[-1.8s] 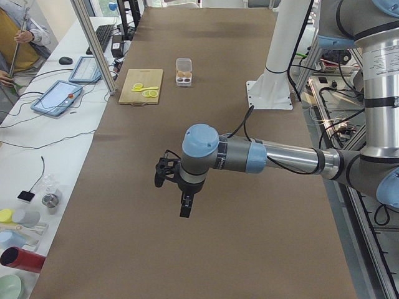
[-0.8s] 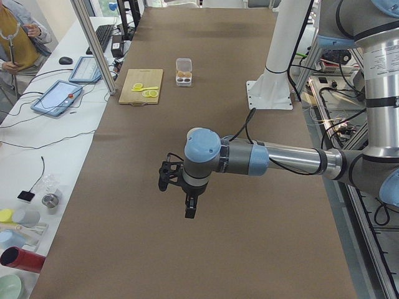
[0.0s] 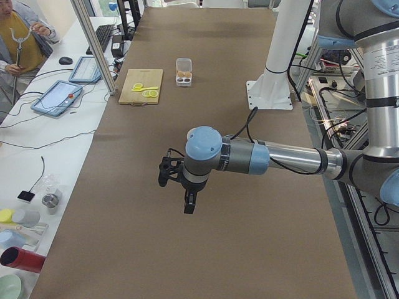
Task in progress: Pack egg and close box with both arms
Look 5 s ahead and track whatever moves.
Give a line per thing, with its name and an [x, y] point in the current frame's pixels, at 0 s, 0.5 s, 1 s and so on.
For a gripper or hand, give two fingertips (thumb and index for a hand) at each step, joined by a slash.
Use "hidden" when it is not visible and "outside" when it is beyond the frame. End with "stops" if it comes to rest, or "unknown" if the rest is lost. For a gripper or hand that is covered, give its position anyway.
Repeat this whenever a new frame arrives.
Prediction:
human hand on the left: [18, 65]/[22, 69] [20, 66]/[24, 69] [21, 67]/[26, 70] [23, 67]/[28, 70] [25, 66]/[30, 70] [25, 65]/[30, 69] [24, 65]/[29, 69] [23, 65]/[27, 69] [25, 65]/[30, 69] [29, 66]/[33, 70] [30, 60]/[33, 63]
human hand on the right: [34, 30]/[31, 27] [35, 30]/[33, 27] [35, 30]/[34, 26] [37, 31]/[36, 27] [41, 33]/[40, 31] [42, 37]/[40, 37] [40, 41]/[39, 45] [39, 46]/[38, 53] [37, 50]/[35, 56] [35, 54]/[32, 60] [34, 57]/[30, 62]
robot's left gripper: [187, 209]/[190, 185] [183, 206]/[188, 183] [185, 200]/[190, 177] [178, 180]/[188, 161] [173, 151]/[186, 141] [174, 144]/[188, 139] [185, 139]/[198, 135] [190, 138]/[203, 135] [194, 140]/[206, 136] stops

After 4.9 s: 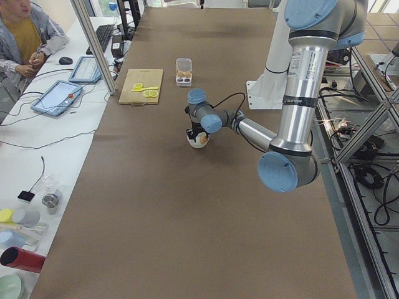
brown egg: [203, 139] [203, 139] [202, 137] [193, 116] [184, 96] [184, 83] [186, 78] [187, 75] [188, 71] [187, 74] [187, 78]
human hand on the left: [31, 66]/[36, 71] [26, 39]/[26, 36] [21, 16]/[17, 5] [21, 23]/[18, 15] [22, 30]/[18, 25] [26, 58]/[27, 58] [29, 74]/[32, 77] stops
robot's left gripper: [196, 141]/[207, 138] [197, 142]/[207, 138] [199, 140]/[206, 137] [190, 121]/[196, 117] [180, 95]/[186, 91] [181, 81]/[187, 77] [185, 77]/[191, 73] [187, 77]/[192, 73] [186, 74]/[191, 71] [185, 74]/[190, 71] [183, 73]/[190, 69]

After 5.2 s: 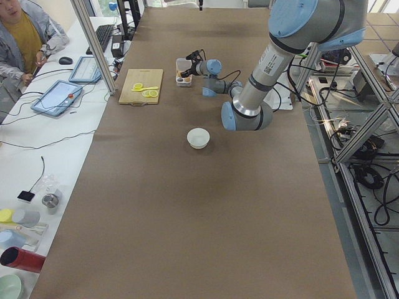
robot's left gripper: [182, 74]/[191, 68] [179, 73]/[188, 65] [166, 80]/[170, 75] [159, 111]/[160, 107] [154, 153]/[159, 137] [159, 182]/[165, 164] [164, 190]/[169, 171] [165, 191]/[170, 172] [165, 190]/[170, 171] [166, 190]/[171, 170] [167, 195]/[171, 174]
robot's right gripper: [201, 12]/[201, 9] [201, 12]/[200, 9] [198, 11]/[197, 8] [190, 13]/[189, 9] [184, 25]/[183, 21] [182, 45]/[183, 41] [185, 60]/[185, 60] [184, 66]/[184, 66] [182, 67]/[182, 67] [178, 49]/[178, 49] [182, 24]/[182, 24]

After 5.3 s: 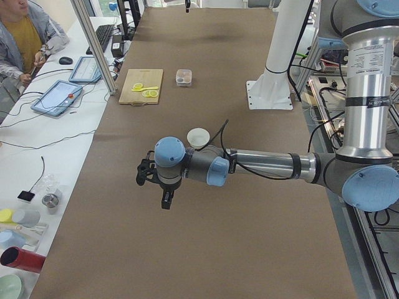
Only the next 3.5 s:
human hand on the left: [29, 75]/[31, 77] [24, 81]/[25, 86] [19, 87]/[19, 95] [17, 92]/[16, 100] [17, 95]/[16, 102] stops
robot's left gripper: [168, 204]/[173, 183] [176, 226]/[182, 203] [181, 233]/[187, 209] stops
robot's right gripper: [188, 14]/[188, 14] [195, 8]/[195, 8] [196, 8]/[194, 4] stops

